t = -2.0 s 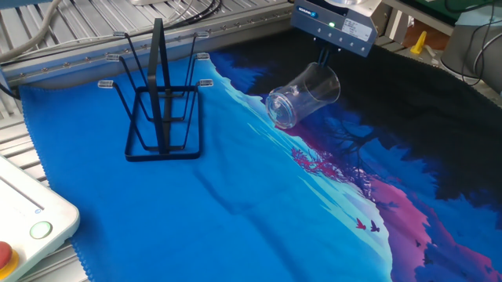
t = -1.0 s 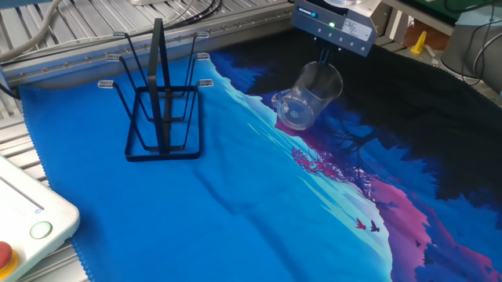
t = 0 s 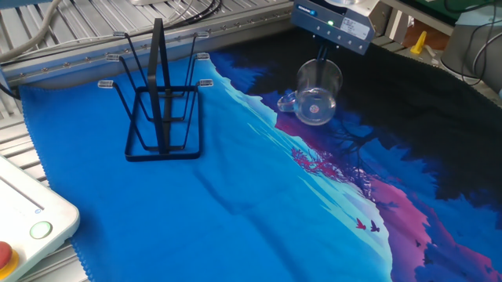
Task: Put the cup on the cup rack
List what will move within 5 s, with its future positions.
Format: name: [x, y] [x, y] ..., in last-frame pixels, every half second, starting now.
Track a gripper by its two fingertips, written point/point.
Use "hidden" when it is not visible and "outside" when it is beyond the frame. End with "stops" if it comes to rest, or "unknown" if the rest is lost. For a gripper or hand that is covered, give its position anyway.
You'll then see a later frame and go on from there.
clear glass mug: [315, 92] [316, 87] [305, 104] [302, 117] [302, 127] stops
robot gripper: [317, 63]/[322, 64] [316, 60]/[321, 62] [314, 61]/[319, 62] [317, 61]/[321, 63] [320, 62]/[324, 64] [314, 69]/[319, 70] [305, 77]/[310, 79] [297, 85]/[302, 87] [299, 88]/[305, 90] [305, 87]/[310, 89] [310, 86]/[316, 87]

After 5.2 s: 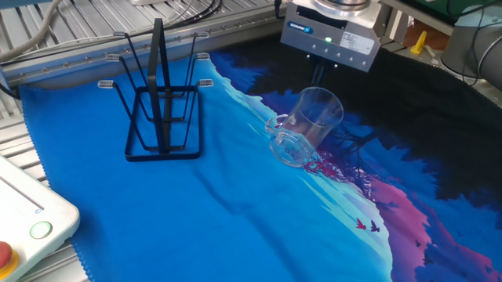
robot gripper: [312, 85]/[318, 87] [319, 89]/[325, 89] [320, 91]/[325, 92] [320, 90]/[326, 90] [320, 89]/[326, 89] [321, 89]/[326, 89] [324, 87]/[329, 88] [323, 89]/[329, 90] stops

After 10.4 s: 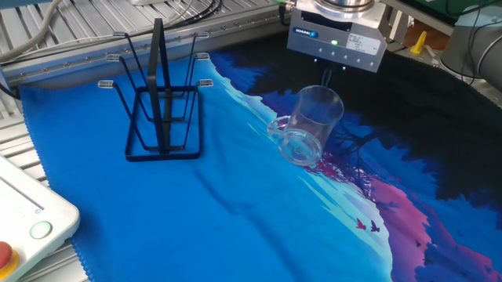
clear glass mug: [309, 126] [323, 125] [338, 123] [337, 114] [330, 107] [317, 98] [305, 90] stops
robot gripper: [321, 89]/[326, 89] [320, 87]/[325, 88] [319, 86]/[324, 86] [315, 84]/[320, 84] [312, 82]/[317, 83] [308, 82]/[313, 83] [305, 81]/[310, 83] [312, 72]/[317, 73] [331, 55]/[336, 57] [363, 52]/[369, 53] [392, 94]/[399, 96]

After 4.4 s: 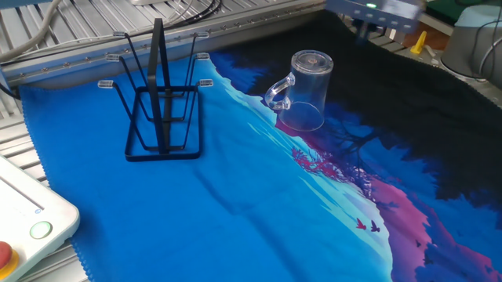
robot gripper: [358, 43]/[363, 45] [386, 86]/[393, 87] [387, 103]/[404, 104] [362, 104]/[402, 106] [324, 87]/[383, 90] [300, 73]/[362, 71] [292, 74]/[344, 70] [290, 74]/[341, 71] [289, 73]/[339, 71] stops

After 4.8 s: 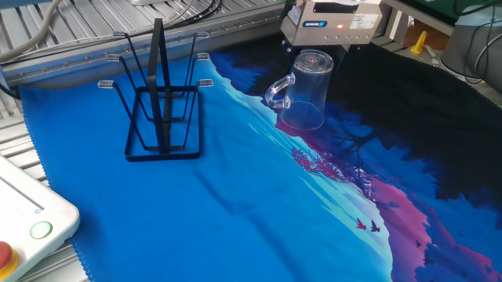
robot gripper: [286, 72]/[336, 71] [288, 72]/[338, 73] [293, 71]/[345, 70] [296, 72]/[351, 72] [319, 68]/[378, 74] [353, 72]/[417, 90] [366, 81]/[433, 106] [363, 69]/[418, 99] [369, 71]/[427, 99] [372, 73]/[423, 104] [363, 72]/[403, 109]

